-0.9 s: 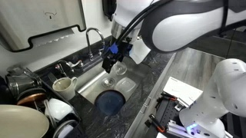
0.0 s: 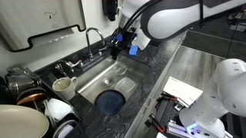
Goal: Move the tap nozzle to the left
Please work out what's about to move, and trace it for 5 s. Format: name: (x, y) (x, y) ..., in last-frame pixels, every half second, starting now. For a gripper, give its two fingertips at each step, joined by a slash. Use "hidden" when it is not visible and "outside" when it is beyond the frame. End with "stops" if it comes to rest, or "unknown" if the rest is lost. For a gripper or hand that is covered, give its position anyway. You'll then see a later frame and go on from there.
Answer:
black robot gripper: (115, 60)/(112, 55) (114, 56)/(112, 51) (114, 52)/(111, 47) (112, 48)/(110, 43) (106, 45)/(106, 41) (104, 45)/(104, 41) (102, 44)/(102, 41) (99, 44)/(100, 40) (102, 44)/(100, 41) (102, 45)/(99, 41) (103, 47)/(100, 44)

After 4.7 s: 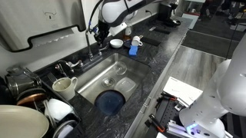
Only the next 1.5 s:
black robot gripper: (100, 46)/(97, 42) (105, 49)/(102, 45) (110, 51)/(107, 47) (114, 53)/(111, 49)

